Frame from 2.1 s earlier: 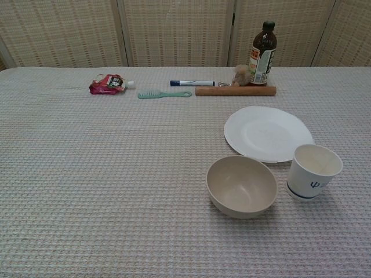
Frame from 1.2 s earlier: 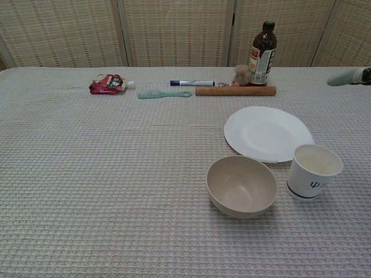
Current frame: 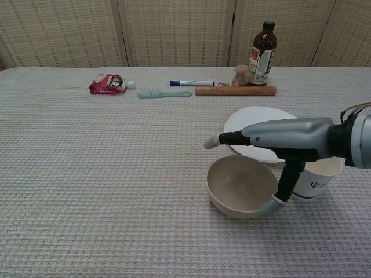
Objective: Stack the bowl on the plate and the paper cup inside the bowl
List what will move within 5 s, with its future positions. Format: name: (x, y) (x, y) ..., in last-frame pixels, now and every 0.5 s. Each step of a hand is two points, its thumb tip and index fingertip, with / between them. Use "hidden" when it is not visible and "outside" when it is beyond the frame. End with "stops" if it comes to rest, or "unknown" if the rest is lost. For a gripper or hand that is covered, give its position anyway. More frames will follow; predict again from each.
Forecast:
beige bowl: (242, 187) (242, 187) (241, 185) (241, 185) (239, 181) (238, 155) (259, 108) (276, 107) (278, 117) (276, 121) (277, 122)
five-fingered robot hand: (259, 213)/(205, 146) (255, 215)/(203, 151) (255, 215)/(202, 151) (257, 218)/(203, 155) (253, 213)/(201, 150) (247, 181)/(203, 121) (259, 125)/(229, 79) (274, 122)/(251, 79) (277, 131)/(255, 90) (275, 135)/(253, 94) (277, 137)/(254, 96)

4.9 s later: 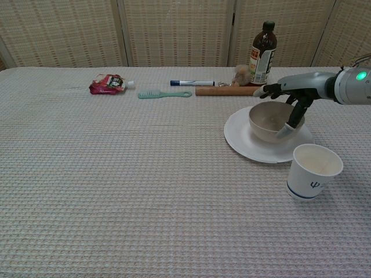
white paper cup: (312, 172) (312, 172) (312, 172) (312, 172) (312, 172) (312, 172) (311, 167) (307, 144) (301, 105) (292, 97) (282, 109)
five-fingered robot hand: (277, 137)/(254, 95) (288, 133)/(258, 89) (310, 122)/(265, 71) (340, 146)/(278, 90) (350, 176)/(283, 122) (341, 185)/(286, 143) (329, 179)/(290, 148) (320, 151)/(291, 126) (311, 111)/(291, 85) (299, 102)/(283, 79) (287, 114)/(274, 92)

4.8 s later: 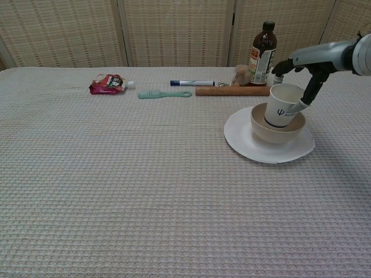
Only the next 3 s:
white paper cup: (284, 106) (279, 114) stops
five-fingered robot hand: (290, 111)/(275, 89) (283, 120)/(271, 97) (285, 123)/(261, 84) (315, 104)/(280, 47) outside outside outside

